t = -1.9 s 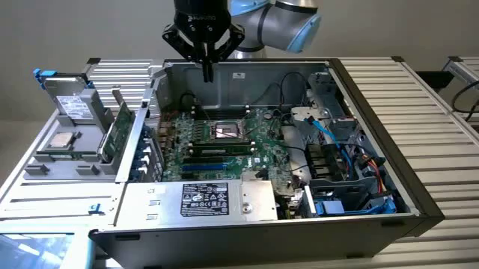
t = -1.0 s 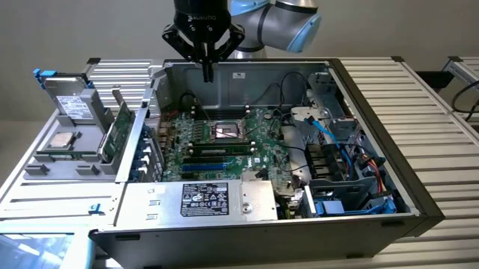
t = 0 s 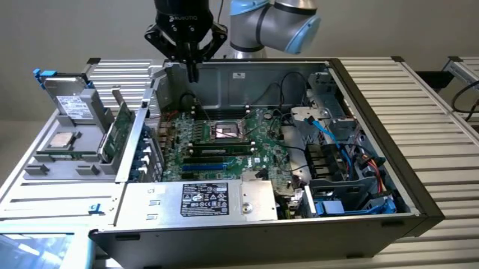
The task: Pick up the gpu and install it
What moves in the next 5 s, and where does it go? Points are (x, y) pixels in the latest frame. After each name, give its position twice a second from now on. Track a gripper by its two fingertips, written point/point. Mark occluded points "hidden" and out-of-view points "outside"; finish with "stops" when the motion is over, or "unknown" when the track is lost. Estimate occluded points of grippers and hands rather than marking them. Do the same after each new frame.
gripper: (195, 79)/(194, 79) (182, 79)/(181, 79) (169, 79)/(168, 79) (156, 80)/(155, 80) (143, 80)/(142, 80) (131, 82)/(130, 82) (120, 85)/(119, 85) (110, 89)/(109, 89) (99, 91)/(98, 91) (92, 93)/(91, 93) (92, 94)/(91, 94)

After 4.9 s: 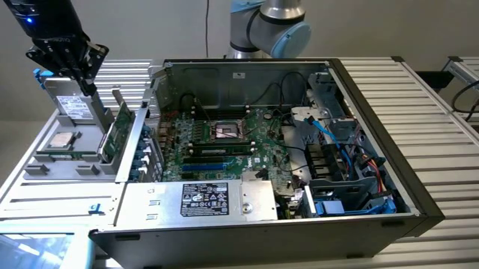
gripper: (92, 94)/(91, 94) (92, 94)/(91, 94) (92, 94)/(91, 94) (92, 94)/(91, 94) (97, 94)/(86, 94) (100, 96)/(82, 96) (100, 102)/(82, 102) (101, 106)/(83, 106) (103, 110)/(85, 110) (104, 113)/(87, 113) (106, 115)/(89, 115)

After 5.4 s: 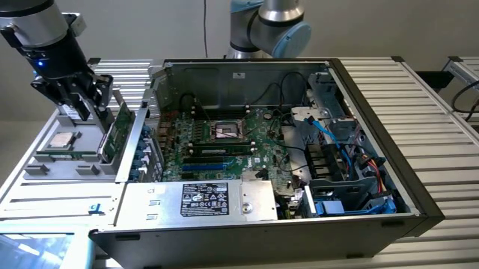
gripper: (104, 119)/(88, 119) (105, 122)/(89, 122) (107, 121)/(91, 121) (109, 123)/(93, 124) (111, 125)/(95, 125) (112, 126)/(97, 126) (114, 126)/(99, 126) (115, 129)/(99, 129) (116, 132)/(101, 132) (120, 134)/(105, 134) (121, 136)/(107, 136)

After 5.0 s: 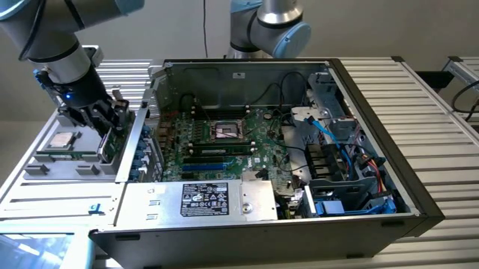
green graphics card: (117, 132) (117, 132) (117, 132) (117, 132) (117, 132) (115, 130) (111, 124) (108, 118) (104, 113) (99, 103) (96, 96)
gripper: (121, 136)/(107, 136) (122, 136)/(107, 137) (123, 137)/(108, 137) (122, 137)/(109, 137) (119, 137)/(112, 137) (119, 136)/(111, 136) (116, 129)/(107, 129) (112, 122)/(104, 122) (108, 114)/(99, 114) (104, 106)/(95, 106) (99, 97)/(90, 97)

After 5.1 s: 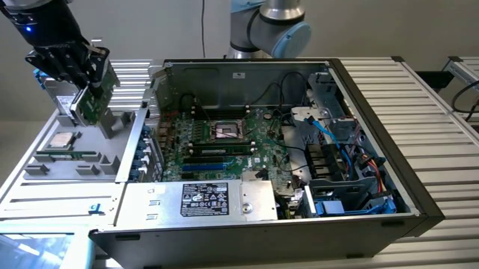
green graphics card: (95, 94) (93, 86) (94, 78) (100, 73) (107, 67) (113, 61) (120, 55) (132, 55) (146, 55) (160, 57) (174, 59)
gripper: (99, 95)/(89, 95) (97, 86)/(87, 86) (96, 78)/(87, 78) (100, 70)/(90, 69) (106, 61)/(95, 61) (115, 55)/(104, 55) (126, 52)/(114, 51) (138, 49)/(126, 48) (152, 49)/(140, 48) (167, 50)/(155, 49) (182, 52)/(170, 51)

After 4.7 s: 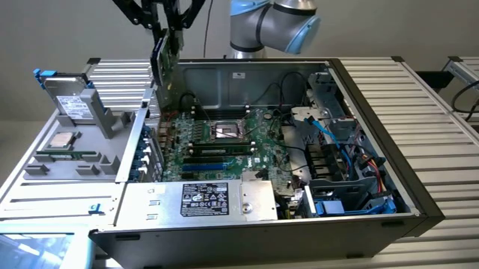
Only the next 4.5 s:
green graphics card: (165, 58) (180, 59) (195, 61) (211, 64) (225, 65) (230, 66) (232, 67) stops
gripper: (173, 50)/(161, 50) (187, 53)/(176, 52) (202, 55)/(191, 55) (216, 58)/(205, 57) (230, 61)/(219, 60) (238, 63)/(227, 62) stops

